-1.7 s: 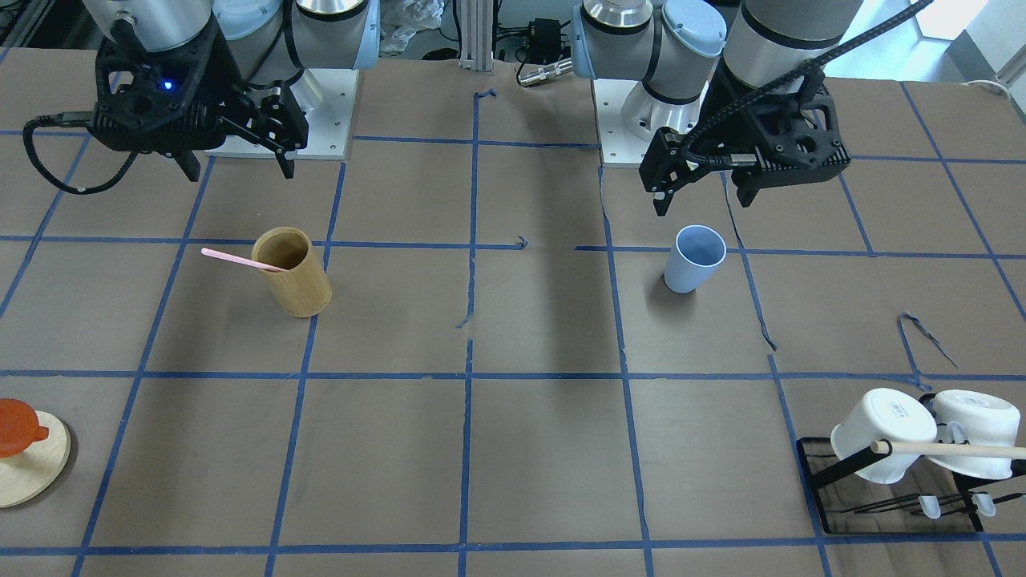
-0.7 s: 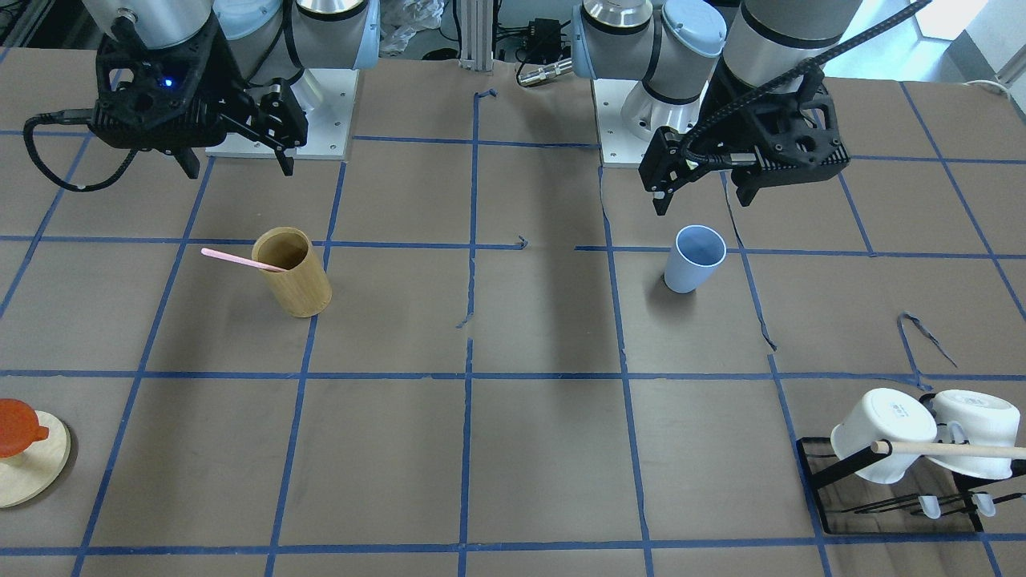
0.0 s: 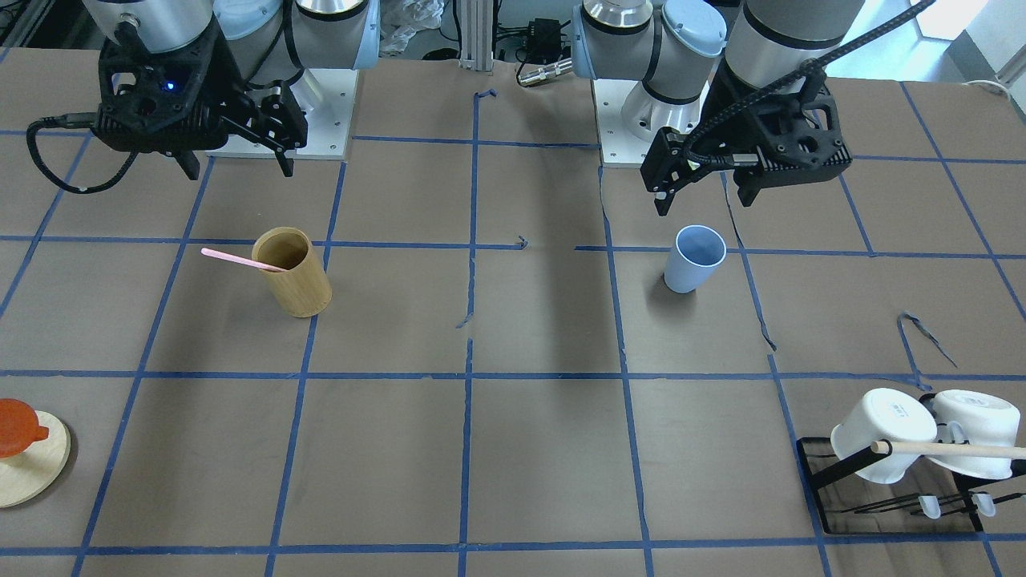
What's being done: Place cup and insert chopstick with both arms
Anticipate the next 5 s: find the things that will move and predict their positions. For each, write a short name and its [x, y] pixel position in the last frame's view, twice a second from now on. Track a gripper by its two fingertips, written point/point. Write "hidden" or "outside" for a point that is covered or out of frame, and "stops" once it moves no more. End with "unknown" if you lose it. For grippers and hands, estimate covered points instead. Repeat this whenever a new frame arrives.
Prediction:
light blue cup: [694, 260] [694, 260] [694, 260] [694, 260] [693, 260] [691, 261] [690, 261] [689, 261] [690, 261] [670, 263] [610, 269]
robot's left gripper: [738, 201]/[663, 210] [738, 201]/[662, 210] [739, 201]/[663, 210] [750, 228]/[676, 233] [724, 272]/[665, 275] [706, 267]/[650, 269] [709, 259]/[653, 262] [701, 249]/[647, 252] [680, 253]/[662, 254] [674, 255]/[672, 255] [639, 268]/[637, 269]
robot's right gripper: [287, 171]/[201, 174] [289, 171]/[203, 174] [288, 171]/[202, 174] [289, 174]/[204, 176] [287, 181]/[203, 183] [288, 243]/[207, 243] [291, 237]/[222, 221] [268, 245]/[207, 220] [253, 263]/[197, 242] [241, 263]/[214, 253] [233, 264]/[219, 259]

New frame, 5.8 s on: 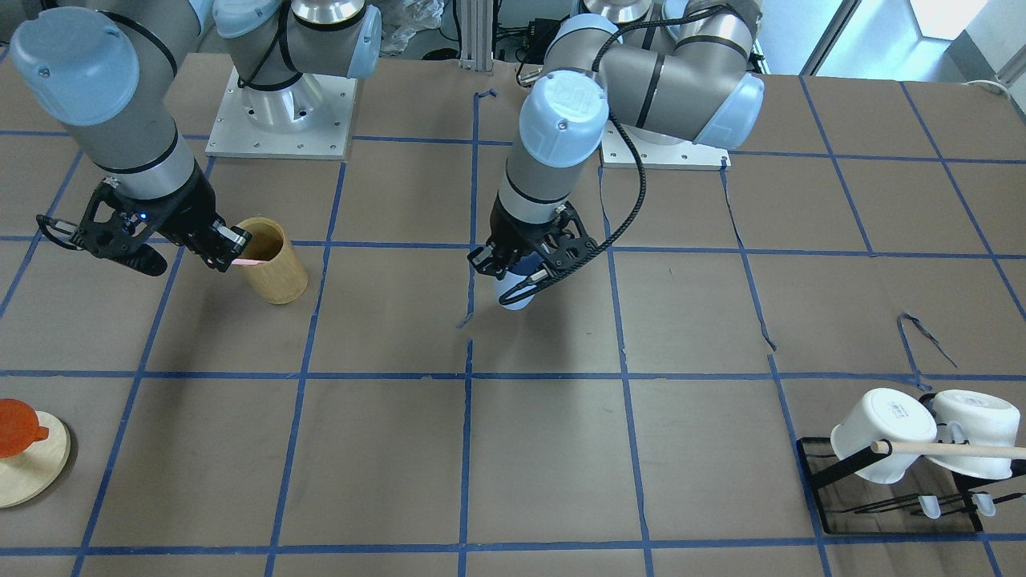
light blue cup: [518, 279] [493, 276] [474, 274] stops
pink chopstick: [236, 261] [241, 261] [245, 261] [244, 261] [260, 255] [291, 249] [322, 244] [421, 246] [457, 242] [466, 237] [471, 243]
robot's left gripper: [502, 272]/[500, 273] [464, 265]/[462, 266] [465, 263]/[451, 275] [479, 252]/[437, 284] [571, 236]/[508, 257] [692, 224]/[615, 218] [718, 236]/[638, 226] stops
robot's right gripper: [225, 265]/[219, 263] [226, 265]/[220, 262] [224, 263]/[217, 261] [215, 262]/[208, 259] [202, 246]/[195, 244] [209, 229]/[201, 227] [289, 219]/[281, 218] [414, 220]/[406, 218] [453, 218]/[445, 217] [457, 216]/[450, 214] [474, 211]/[464, 209]

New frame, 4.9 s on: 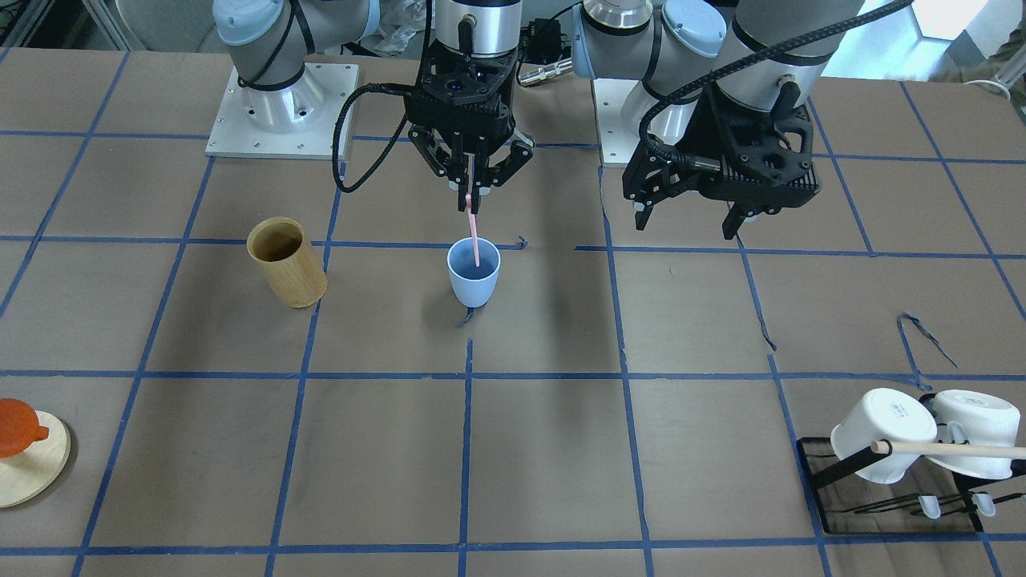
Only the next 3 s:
pink chopstick: [473, 232] [464, 282] stops
robot's right gripper: [472, 210]/[463, 209] [482, 217]/[451, 212] [492, 210]/[419, 198] [432, 207]/[355, 197] [366, 201]/[290, 192] [311, 187]/[230, 183] [279, 179]/[195, 174]

